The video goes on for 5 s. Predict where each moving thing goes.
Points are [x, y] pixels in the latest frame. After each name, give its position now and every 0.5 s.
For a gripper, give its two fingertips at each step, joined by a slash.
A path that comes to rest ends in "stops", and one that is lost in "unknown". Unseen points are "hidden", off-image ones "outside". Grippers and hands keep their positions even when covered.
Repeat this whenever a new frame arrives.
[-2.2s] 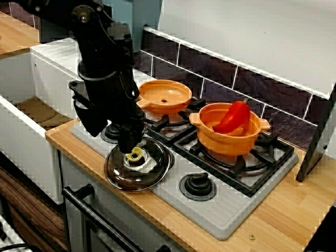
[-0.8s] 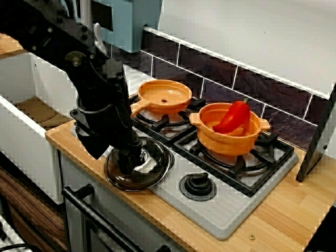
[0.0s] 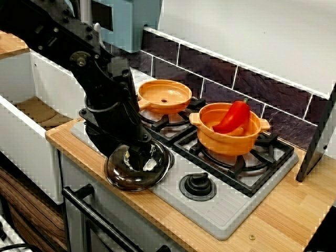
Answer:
glass lid with yellow knob: [138, 164] [138, 164] [140, 165] [143, 166] [145, 156] [150, 132] [154, 107] [174, 92] [182, 77] [177, 74] [171, 82]
black robot gripper: [108, 155]/[139, 169] [116, 156]/[149, 170] [124, 157]/[153, 171] [130, 160]/[151, 171] [134, 152]/[151, 160] [137, 124]/[154, 131] [140, 96]/[158, 102] [162, 84]/[179, 90] [171, 69]/[187, 75] [167, 66]/[182, 72] [162, 74]/[178, 80]

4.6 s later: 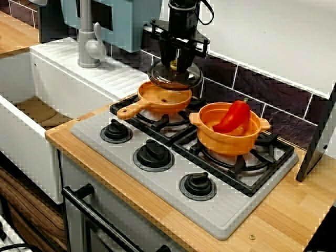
glass lid with yellow knob: [175, 75] [171, 82] [169, 83] [168, 85] [166, 86] [164, 82] [165, 88] [167, 92] [171, 88] [170, 92] [169, 95]
orange frying pan: [160, 99] [160, 99] [161, 99] [161, 99] [162, 100] [162, 100] [163, 101] [165, 103] stops
black robot gripper: [165, 66]/[181, 72] [162, 74]/[178, 80] [161, 75]/[176, 81] [159, 76]/[174, 82] [158, 77]/[172, 83] [156, 73]/[170, 79] [157, 79]/[172, 85] [159, 84]/[174, 90] [163, 79]/[177, 85] [161, 84]/[176, 90] [158, 85]/[177, 93]

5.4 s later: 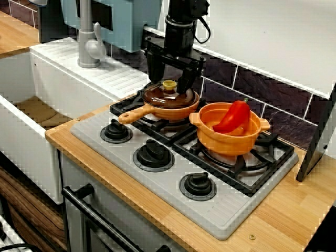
black robot gripper: [154, 82]/[181, 93] [151, 80]/[179, 90] [150, 67]/[179, 76] [161, 78]/[191, 93] [176, 88]/[208, 104] [199, 92]/[232, 108] [208, 98]/[241, 112] [211, 106]/[244, 120] [213, 115]/[245, 130] [215, 124]/[246, 139] [219, 125]/[242, 140]

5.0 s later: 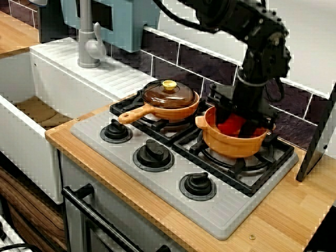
red chili pepper: [235, 120] [228, 87] [208, 29] [197, 12] [186, 5] [187, 13] [196, 24] [202, 29] [198, 39] [198, 36] [208, 44]
black robot gripper: [219, 125]/[242, 140] [211, 101]/[234, 109] [196, 50]/[219, 54] [186, 34]/[209, 38] [176, 24]/[199, 28] [178, 27]/[199, 36] [195, 36]/[204, 48] [202, 41]/[206, 55] [199, 49]/[202, 64] [198, 46]/[203, 60] [199, 54]/[214, 69]

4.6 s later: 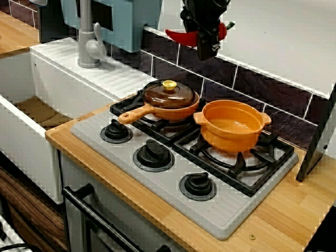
red chili pepper: [198, 35] [210, 47] [223, 56] [235, 77] [244, 95] [238, 106] [235, 114] [237, 115] stops
black robot gripper: [197, 46]/[203, 60] [200, 56]/[216, 71] [211, 65]/[229, 81] [221, 86]/[240, 103] [229, 104]/[248, 121] [225, 102]/[247, 118] [219, 97]/[244, 113] [210, 88]/[237, 105] [189, 84]/[221, 99] [180, 84]/[215, 96] [183, 89]/[217, 101]

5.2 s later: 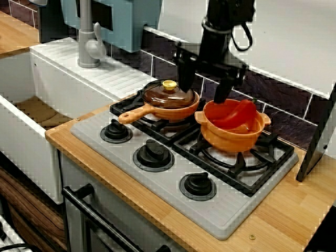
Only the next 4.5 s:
red chili pepper: [238, 115] [238, 115] [238, 116] [238, 117] [240, 117] [242, 116] [242, 107] [236, 95] [230, 82] [227, 72]
orange two-handled pot: [233, 125] [233, 125] [233, 125] [233, 125] [233, 125] [233, 124] [232, 116] [226, 104] [219, 92] [216, 84]
black robot gripper: [184, 91]/[218, 103] [186, 100]/[219, 112] [190, 102]/[222, 114] [191, 105]/[222, 117] [193, 108]/[222, 120] [198, 111]/[220, 119] [198, 106]/[210, 109] [192, 93]/[204, 96] [186, 80]/[197, 82] [181, 71]/[193, 74]

